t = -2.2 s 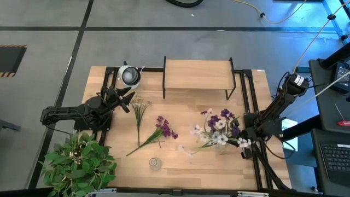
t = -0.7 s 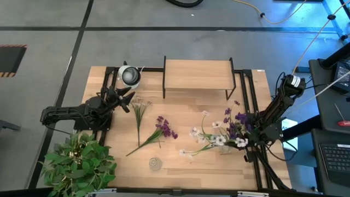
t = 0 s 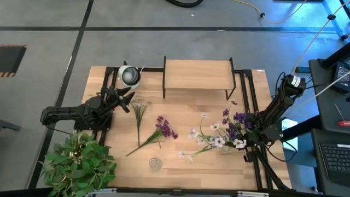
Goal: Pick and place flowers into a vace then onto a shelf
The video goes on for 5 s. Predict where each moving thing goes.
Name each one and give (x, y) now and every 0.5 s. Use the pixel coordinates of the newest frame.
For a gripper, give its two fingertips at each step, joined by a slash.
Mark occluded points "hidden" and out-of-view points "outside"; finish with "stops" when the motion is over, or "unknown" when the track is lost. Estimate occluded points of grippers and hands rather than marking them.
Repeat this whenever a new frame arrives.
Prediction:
white flower bunch: (212, 141) (214, 138) (217, 135) (219, 135) (214, 135) (209, 135) (214, 135) (215, 136) (217, 141) (227, 130) (230, 100)
dark purple flower bunch: (235, 124) (237, 123) (239, 123) (242, 124) (232, 124) (220, 125) (240, 122) (248, 122) stops
clear glass vase: (225, 147) (227, 147) (228, 147) (230, 147) (230, 147) (230, 146) (234, 146) stops
robot's right gripper: (225, 145)/(225, 145) (226, 143)/(226, 143) (230, 142)/(230, 142) (232, 143)/(232, 143) (228, 141)/(228, 141) (228, 140)/(228, 140) (233, 140)/(233, 140) (235, 142)/(235, 142) (237, 143)/(237, 143) (246, 144)/(246, 144) (259, 111)/(259, 111)

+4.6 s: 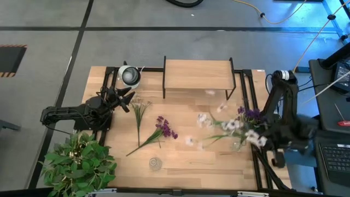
white flower bunch: (230, 127) (230, 93) (245, 74) (261, 83) (234, 95) (212, 90) (202, 87) (194, 88) (183, 87) stops
robot's left gripper: (132, 88)/(135, 92) (132, 88)/(135, 92) (132, 88)/(135, 92) (132, 88)/(135, 92) (132, 87)/(134, 91) (132, 88)/(134, 91) (128, 85)/(132, 87) (130, 84)/(131, 87) (161, 77)/(164, 83) (199, 85)/(199, 94) (208, 89)/(208, 99)
robot's right gripper: (249, 139)/(249, 139) (256, 106)/(256, 106) (257, 93)/(257, 93) (259, 102)/(259, 102) (231, 99)/(231, 99) (226, 94)/(226, 94) (223, 96)/(223, 96) (219, 94)/(219, 94) (211, 95)/(211, 95) stops

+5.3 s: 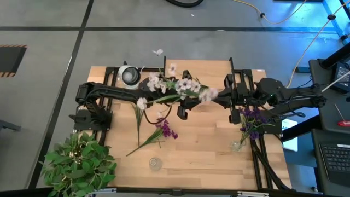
white flower bunch: (180, 89) (177, 90) (184, 93) (200, 106) (216, 119) (222, 125) (223, 126) (225, 127) (229, 128) stops
robot's left gripper: (207, 87)/(207, 97) (207, 90)/(207, 93) (211, 99)/(211, 99) (224, 124)/(224, 124) (238, 129)/(238, 130) (238, 130)/(238, 130) (237, 133)/(237, 133) (238, 133)/(238, 133) (241, 136)/(241, 136) stops
robot's right gripper: (209, 98)/(209, 98) (213, 97)/(212, 95) (240, 92)/(238, 82) (240, 93)/(238, 84) (238, 98)/(236, 89) stops

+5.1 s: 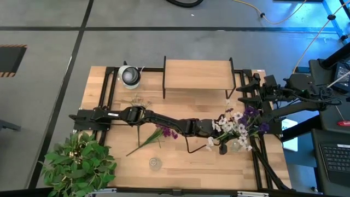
white flower bunch: (230, 129) (229, 130) (233, 132) (238, 132) (238, 132) (238, 132) (238, 132) (238, 132) (239, 136) (239, 140) (238, 143)
dark purple flower bunch: (249, 121) (243, 121) (241, 122) (248, 122) (248, 121) (248, 121) (248, 121) (247, 122) (247, 125) (245, 128) (242, 131)
robot's left gripper: (240, 137)/(240, 137) (239, 139)/(239, 139) (238, 138)/(238, 139) (239, 137)/(240, 141) (228, 135)/(228, 142) (201, 128)/(201, 135) (193, 125)/(193, 131) (189, 120)/(189, 126) stops
robot's right gripper: (237, 100)/(235, 90) (237, 100)/(235, 90) (237, 101)/(235, 91) (237, 101)/(235, 91) (237, 100)/(236, 91) (242, 98)/(240, 89) (252, 110)/(253, 103) (254, 119)/(256, 114) (254, 132)/(257, 127) (250, 137)/(253, 131) (242, 135)/(242, 129)

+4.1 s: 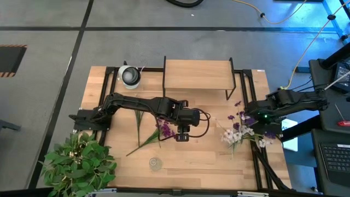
white flower bunch: (240, 137) (239, 140) (238, 144) (237, 147) (234, 156) (232, 163) (232, 163) (232, 163) (233, 167) (233, 171) (234, 176)
dark purple flower bunch: (247, 125) (244, 128) (242, 132) (239, 135) (234, 140) (230, 144) (230, 144) (229, 145) (226, 148) (223, 152) (220, 157)
clear glass vase: (231, 144) (230, 146) (229, 147) (227, 149) (223, 155) (220, 160) stops
robot's left gripper: (189, 121)/(189, 126) (189, 121)/(189, 126) (189, 121)/(189, 126) (188, 121)/(188, 126) (191, 122)/(191, 128) (207, 149)/(207, 155) (216, 163)/(216, 167) (226, 170)/(226, 170) (225, 164)/(225, 164) stops
robot's right gripper: (254, 133)/(258, 127) (249, 137)/(250, 131) (240, 135)/(240, 129) (242, 138)/(239, 132) (239, 146)/(235, 139) (237, 150)/(234, 142) (236, 150)/(233, 141) (237, 151)/(234, 143) (233, 160)/(229, 151) (224, 158)/(221, 149) (220, 161)/(217, 152)

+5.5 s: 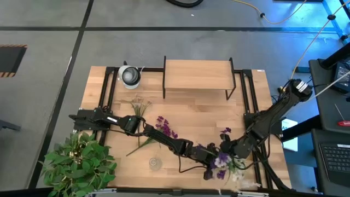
white flower bunch: (233, 171) (232, 164) (247, 133) (246, 106) (240, 81) (221, 69) (211, 57) (211, 56) (211, 55) (209, 52) (204, 44)
dark purple flower bunch: (219, 156) (217, 150) (232, 119) (238, 87) (238, 60) (220, 50) (211, 42) (212, 42) (212, 41) (213, 40) (214, 39)
clear glass vase: (221, 159) (223, 154) (238, 133) (238, 110) (235, 89) (219, 76) (210, 70) (210, 70) (209, 70) (208, 69) (205, 69)
robot's left gripper: (225, 166)/(225, 166) (223, 163)/(223, 164) (210, 155)/(210, 158) (198, 146)/(198, 147) (183, 126)/(183, 128) (173, 119)/(173, 120) stops
robot's right gripper: (220, 162)/(217, 156) (221, 158)/(220, 154) (224, 135)/(224, 131) (230, 97)/(232, 93) (229, 83)/(231, 80) (220, 74)/(224, 72) (216, 67)/(220, 65) (214, 69)/(218, 67) (215, 68)/(218, 67) (215, 69)/(219, 67) (214, 71)/(221, 68)

